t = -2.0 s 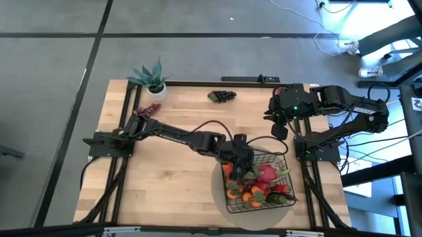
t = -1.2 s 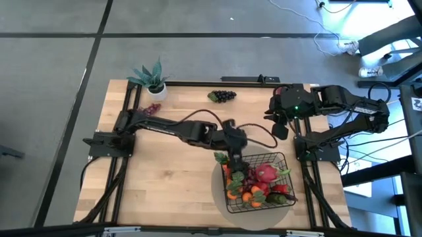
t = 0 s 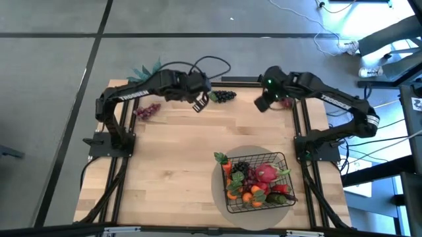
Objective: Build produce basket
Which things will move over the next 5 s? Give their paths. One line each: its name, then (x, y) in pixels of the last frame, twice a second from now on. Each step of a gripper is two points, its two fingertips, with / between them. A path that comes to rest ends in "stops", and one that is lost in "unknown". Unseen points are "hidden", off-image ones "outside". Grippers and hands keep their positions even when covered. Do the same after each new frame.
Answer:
magenta grape bunch: (284, 97) (284, 97) (284, 97) (284, 97) (284, 97) (284, 97) (284, 97) (284, 97) (286, 98) (280, 107) (265, 124)
robot's left gripper: (193, 90)/(195, 92) (187, 81)/(189, 84) (189, 78)/(191, 80) (190, 75)/(192, 77) (190, 74)/(192, 76) (191, 74)/(192, 76) (191, 74)/(192, 76) (191, 74)/(192, 76) (191, 74)/(192, 76) (191, 74)/(192, 77) (200, 88)/(201, 91)
robot's right gripper: (264, 97)/(266, 96) (274, 89)/(276, 89) (279, 88)/(282, 88) (284, 89)/(286, 89) (281, 91)/(283, 91) (281, 90)/(283, 89) (281, 91)/(282, 90) (282, 90)/(282, 90) (285, 92)/(285, 92) (281, 100)/(281, 100) (270, 119)/(270, 119)

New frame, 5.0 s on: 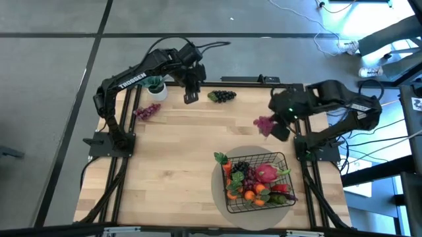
magenta grape bunch: (265, 124) (266, 157) (260, 172) (255, 177) (253, 181) (251, 185) stops
robot's left gripper: (200, 88)/(201, 91) (206, 103)/(206, 106) (209, 136)/(208, 139) (205, 153)/(203, 156) (201, 155)/(199, 158) (200, 155)/(198, 158) (202, 147)/(201, 150) (203, 120)/(204, 123) (179, 101)/(181, 103) (164, 103)/(166, 105) (155, 108)/(157, 110)
robot's right gripper: (270, 119)/(270, 119) (272, 151)/(272, 151) (267, 170)/(267, 170) (255, 173)/(255, 173) (252, 176)/(252, 176) (253, 175)/(253, 173) (260, 176)/(259, 172) (261, 154)/(261, 150) (266, 130)/(266, 126) (265, 122)/(266, 119) (263, 114)/(263, 110)

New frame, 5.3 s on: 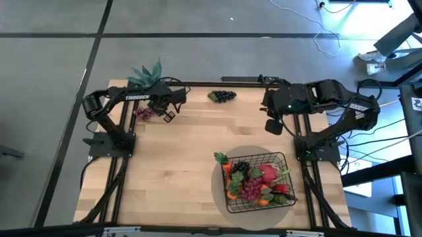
red grape bunch: (147, 112) (147, 112) (147, 112) (147, 112) (147, 113) (156, 113) (165, 114) (192, 135) (219, 157) (235, 174) (237, 184)
robot's left gripper: (153, 108)/(155, 110) (152, 110)/(154, 112) (148, 110)/(149, 112) (147, 109)/(149, 111) (146, 111)/(147, 112) (150, 114)/(150, 114) (167, 111)/(167, 111) (191, 109)/(191, 109) (223, 135)/(223, 135) (234, 172)/(234, 172) (235, 183)/(235, 183)
robot's right gripper: (261, 109)/(262, 106) (261, 103)/(262, 100) (261, 101)/(263, 97) (261, 102)/(262, 99) (261, 102)/(262, 99) (261, 102)/(263, 99) (261, 106)/(261, 103) (261, 112)/(262, 109) (264, 120)/(264, 116) (264, 120)/(264, 117) (267, 135)/(265, 132)

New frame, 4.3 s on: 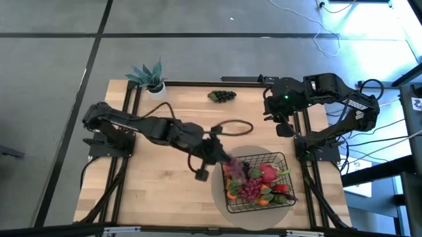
red grape bunch: (235, 170) (236, 180) (238, 190) (238, 195) (239, 197) stops
robot's left gripper: (232, 160)/(232, 160) (233, 180)/(233, 180) (237, 186)/(237, 186) (237, 184)/(237, 184) (238, 180)/(237, 183) (227, 147)/(227, 151) (211, 112)/(212, 115) (197, 93)/(198, 96) (188, 85)/(190, 88) stops
robot's right gripper: (265, 120)/(264, 116) (266, 131)/(264, 127) (267, 135)/(265, 132) (267, 135)/(265, 132) (267, 135)/(265, 132) (259, 125)/(258, 122) (242, 110)/(242, 107) (229, 99)/(230, 96) (227, 101)/(228, 98) (228, 98)/(229, 96) (226, 96)/(228, 94)

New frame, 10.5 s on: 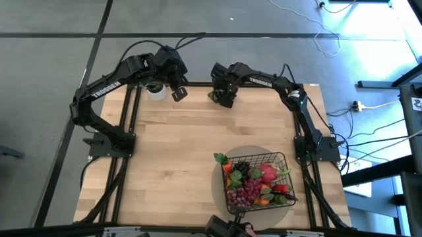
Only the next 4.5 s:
robot's right gripper: (229, 95)/(229, 95) (231, 99)/(231, 99) (232, 98)/(233, 95) (231, 97)/(231, 94) (230, 102)/(231, 100) (231, 106)/(232, 104) (227, 99)/(228, 97) stops

